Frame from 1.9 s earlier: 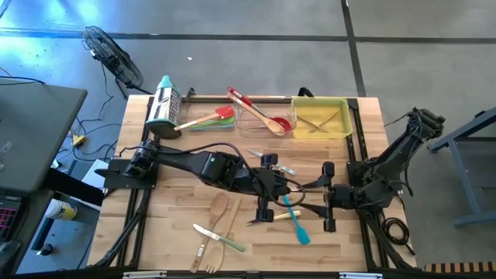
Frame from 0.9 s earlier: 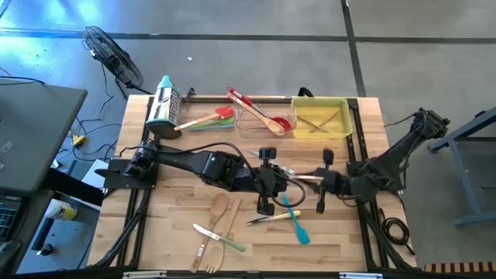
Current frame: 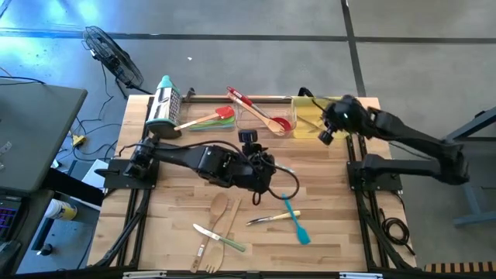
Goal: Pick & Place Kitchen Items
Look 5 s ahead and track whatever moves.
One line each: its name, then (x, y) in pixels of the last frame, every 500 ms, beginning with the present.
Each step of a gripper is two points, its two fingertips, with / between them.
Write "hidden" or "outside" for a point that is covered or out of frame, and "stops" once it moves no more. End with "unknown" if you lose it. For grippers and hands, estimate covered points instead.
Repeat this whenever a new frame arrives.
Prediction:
pink-handled knife: (315, 109) (315, 112) (314, 116) (314, 120) (314, 124) stops
robot's left gripper: (267, 147)/(268, 154) (246, 146)/(248, 153) (237, 151)/(237, 158) (231, 146)/(230, 151) (229, 146)/(229, 152) (229, 155)/(229, 160) (228, 169)/(227, 175) (220, 192)/(219, 199) (208, 215)/(207, 222) (217, 236)/(215, 242) (229, 241)/(225, 247)
robot's right gripper: (321, 117)/(322, 117) (322, 119)/(322, 119) (328, 120)/(328, 119) (327, 124)/(328, 123) (321, 124)/(325, 118) (316, 117)/(322, 107) (303, 137)/(305, 128) (324, 185)/(313, 180) (306, 210)/(301, 201) (307, 231)/(305, 219) (306, 252)/(303, 240)

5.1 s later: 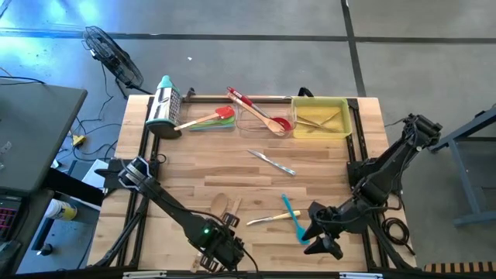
green-handled knife: hidden hidden hidden hidden hidden (246, 184) (261, 189) (280, 196) (290, 188) (290, 183) (289, 183)
wooden fork: (222, 237) (222, 237) (222, 237) (222, 237) (215, 232) stops
robot's left gripper: (229, 241)/(226, 247) (231, 242)/(228, 248) (231, 239)/(228, 245) (229, 239)/(228, 242) (225, 223)/(224, 226) (246, 191)/(245, 195) (275, 194)/(274, 198) (301, 206)/(298, 212) (308, 198)/(304, 202) (306, 193)/(303, 197) (305, 195)/(302, 198)
robot's right gripper: (306, 252)/(303, 241) (304, 254)/(301, 243) (304, 254)/(301, 243) (304, 254)/(300, 243) (305, 255)/(299, 242) (296, 238)/(293, 222) (295, 200)/(296, 184) (326, 210)/(319, 191) (317, 207)/(308, 190) (306, 206)/(296, 191) (299, 201)/(290, 190)

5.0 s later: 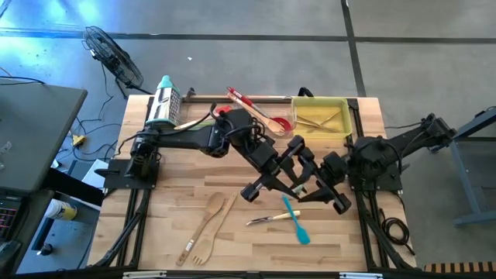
green-handled knife: (289, 183) (288, 182) (288, 180) (295, 174) (310, 147) (309, 121) (311, 117) (312, 117) (311, 120) (313, 123) (316, 125)
robot's left gripper: (305, 195)/(302, 198) (304, 197)/(301, 200) (312, 188)/(300, 201) (313, 186)/(299, 203) (308, 169)/(295, 187) (287, 148)/(285, 163) (265, 140)/(265, 152) (258, 126)/(259, 138) (251, 124)/(252, 136) (250, 131)/(252, 143) (245, 147)/(246, 158)
robot's right gripper: (298, 201)/(291, 190) (292, 196)/(292, 196) (289, 193)/(289, 193) (304, 184)/(304, 184) (318, 152)/(318, 152) (326, 134)/(326, 134) (326, 128)/(326, 128) (326, 128)/(326, 128) (323, 130)/(323, 130) (320, 132)/(324, 126) (320, 120)/(327, 110)

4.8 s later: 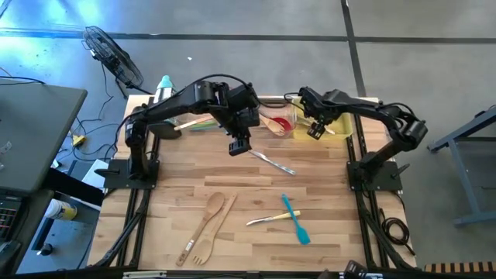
robot's left gripper: (250, 138)/(251, 150) (235, 160)/(237, 171) (222, 192)/(228, 205) (208, 216)/(216, 229) (197, 232)/(206, 245) (188, 220)/(195, 233) (197, 216)/(204, 228) (196, 220)/(204, 231) (197, 221)/(205, 231) (195, 222)/(203, 230) (198, 223)/(201, 225)
robot's right gripper: (321, 127)/(327, 118) (323, 113)/(330, 103) (310, 132)/(314, 123) (309, 162)/(305, 155) (309, 200)/(303, 190) (319, 234)/(313, 220) (316, 243)/(310, 229) stops

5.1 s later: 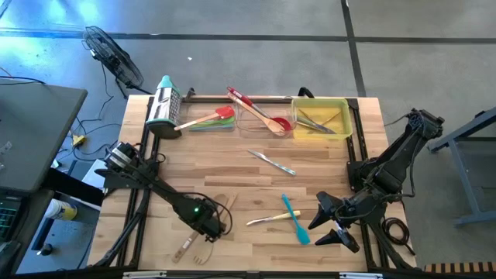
wooden spoon with label: (201, 226) (201, 222) (227, 215) (240, 202) (254, 188) (265, 175) (267, 167) (271, 164) (288, 146) (308, 124) (297, 121)
robot's left gripper: (199, 223)/(201, 225) (200, 221)/(202, 223) (228, 219)/(230, 222) (270, 222)/(271, 227) (267, 178)/(270, 182) (273, 168)/(276, 172) (272, 158)/(274, 162) (272, 154)/(274, 157) (267, 156)/(267, 157) (252, 159)/(253, 160) (240, 157)/(241, 158)
robot's right gripper: (316, 243)/(310, 229) (316, 243)/(310, 229) (313, 239)/(307, 225) (301, 211)/(298, 193) (296, 200)/(297, 182) (283, 171)/(289, 157) (275, 163)/(280, 148) (272, 152)/(272, 151) (273, 147)/(273, 146) (305, 118)/(306, 117) (288, 109)/(289, 108)

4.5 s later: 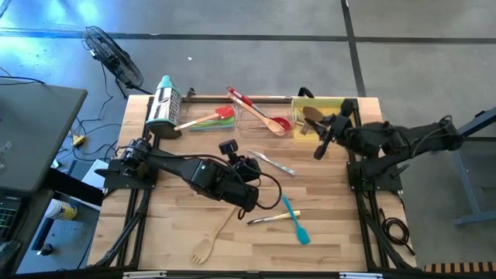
wooden spoon with label: (308, 124) (297, 121) (285, 118) (274, 115) (272, 114) (270, 112) (265, 110) (262, 109) stops
robot's left gripper: (252, 159)/(253, 160) (240, 157)/(241, 158) (236, 161)/(237, 162) (235, 149)/(236, 150) (233, 138)/(234, 139) (234, 144)/(234, 145) (233, 148)/(234, 149) (233, 150)/(234, 151) (233, 155)/(234, 156) (235, 165)/(235, 166) (240, 189)/(240, 190)
robot's right gripper: (305, 118)/(306, 117) (288, 109)/(289, 108) (270, 111)/(270, 110) (272, 117)/(272, 116) (270, 117)/(271, 116) (269, 115)/(269, 114) (272, 117)/(273, 114) (268, 116)/(272, 106) (272, 110)/(277, 98) (293, 146)/(291, 134) (309, 186)/(305, 178)

